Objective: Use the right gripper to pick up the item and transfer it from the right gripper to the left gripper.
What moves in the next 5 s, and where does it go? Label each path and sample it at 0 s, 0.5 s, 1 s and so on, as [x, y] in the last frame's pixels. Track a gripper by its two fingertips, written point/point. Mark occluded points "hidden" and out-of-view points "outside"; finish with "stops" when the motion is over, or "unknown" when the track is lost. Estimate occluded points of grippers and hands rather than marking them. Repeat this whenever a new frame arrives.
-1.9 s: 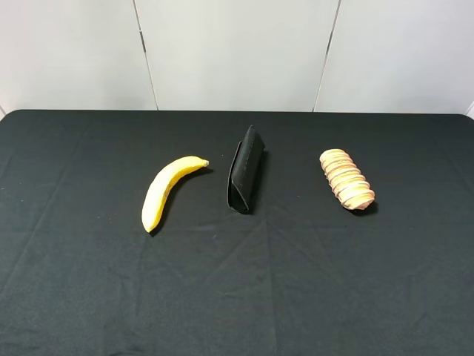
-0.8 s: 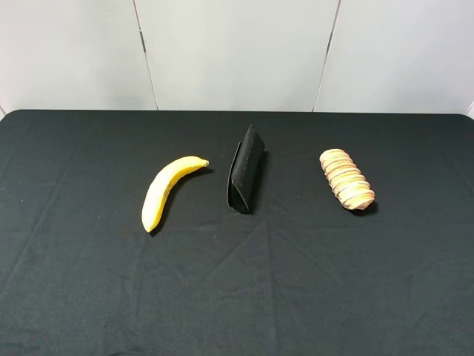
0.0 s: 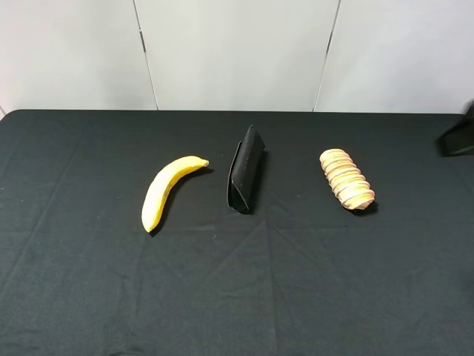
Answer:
ridged bread roll: [347, 179] [347, 179] [347, 179] [347, 179] [347, 179] [346, 179] [346, 179] [356, 152] [352, 133] [321, 147] [279, 185]
right gripper: [441, 149]/[473, 126] [388, 164]/[432, 144] [352, 181]/[400, 163] [343, 199]/[388, 180] [340, 212]/[381, 191] [348, 214]/[371, 197] [355, 211]/[366, 199] [363, 182]/[373, 172] [362, 167]/[371, 157] [344, 184]/[353, 172] [330, 228]/[327, 211]

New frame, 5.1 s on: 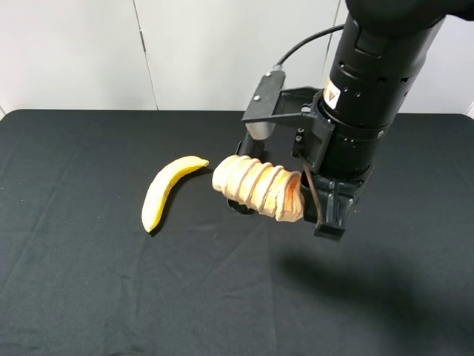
ridged bread roll: [272, 191] [251, 155] [245, 144] [244, 143] [228, 155] [217, 149] [214, 146] [214, 145] [215, 145] stops
left gripper: outside outside [0, 98]/[13, 154] [80, 81]/[65, 141] [104, 68]/[84, 132] [115, 73]/[97, 135] [166, 94]/[144, 151] [209, 81]/[190, 147] [220, 77]/[201, 147] [219, 98]/[203, 161] [215, 119]/[207, 163]
right gripper: [328, 236]/[323, 217] [315, 201]/[308, 186] [308, 190]/[300, 175] [307, 188]/[300, 174] [298, 205]/[289, 189] [290, 201]/[280, 185] [288, 197]/[278, 183] stops

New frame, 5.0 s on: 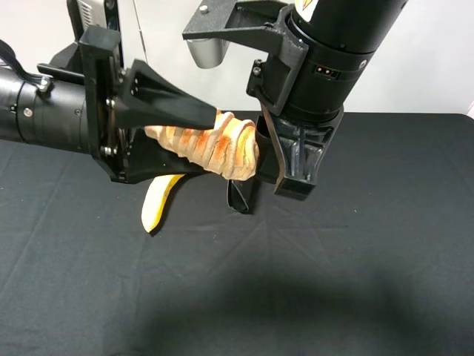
left gripper: [215, 119]/[207, 163] [212, 132]/[203, 155] [210, 134]/[203, 152] stops
right gripper: [290, 197]/[281, 182] [290, 197]/[281, 182] [275, 203]/[290, 188] [283, 221]/[329, 189] [349, 242]/[385, 176] [407, 261]/[435, 165] outside outside outside outside outside

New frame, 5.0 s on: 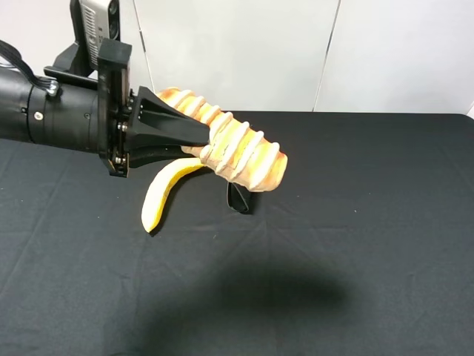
ridged bread roll: [218, 139] [195, 110] [151, 76] [110, 47] [107, 79] [111, 94] [121, 113] [134, 133] [137, 144] [130, 147] [123, 149]
left gripper: [208, 134]/[201, 150] [187, 108]/[179, 121] [149, 76]/[140, 86] [119, 47]/[108, 55] [113, 79]/[103, 85] [116, 94]/[105, 101] [126, 109]/[115, 117] [140, 125]/[129, 133] [139, 124]/[127, 131] [123, 106]/[108, 108] [107, 87]/[89, 86]

